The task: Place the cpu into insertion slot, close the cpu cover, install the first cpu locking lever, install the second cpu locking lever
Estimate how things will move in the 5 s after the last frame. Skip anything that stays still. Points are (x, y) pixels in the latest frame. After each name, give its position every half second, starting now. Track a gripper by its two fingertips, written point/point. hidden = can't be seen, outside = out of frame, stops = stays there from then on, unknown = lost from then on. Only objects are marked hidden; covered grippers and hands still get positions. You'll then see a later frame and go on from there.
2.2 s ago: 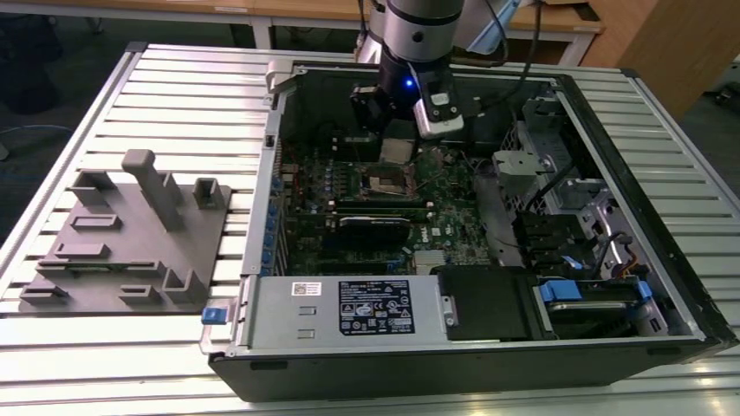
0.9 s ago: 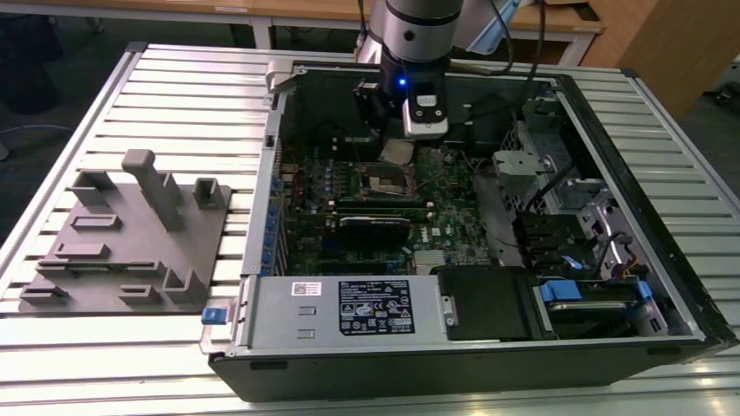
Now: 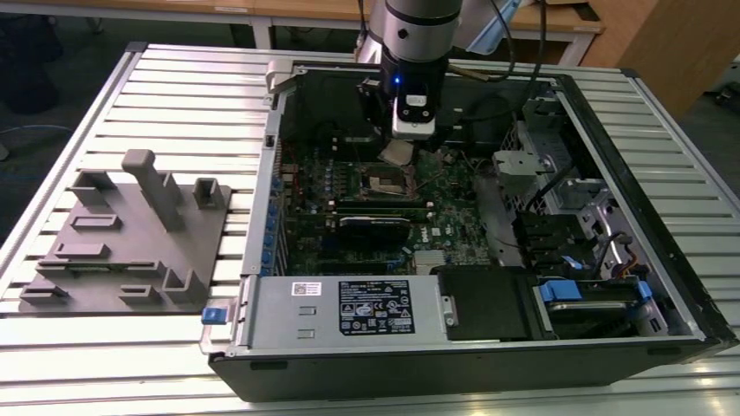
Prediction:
gripper: (413, 162)/(387, 149) (413, 164)/(389, 149) (413, 165)/(390, 149) (413, 166)/(392, 149) (413, 168)/(394, 149) (412, 169)/(395, 149) (411, 170)/(397, 150) (410, 172)/(399, 150) stops

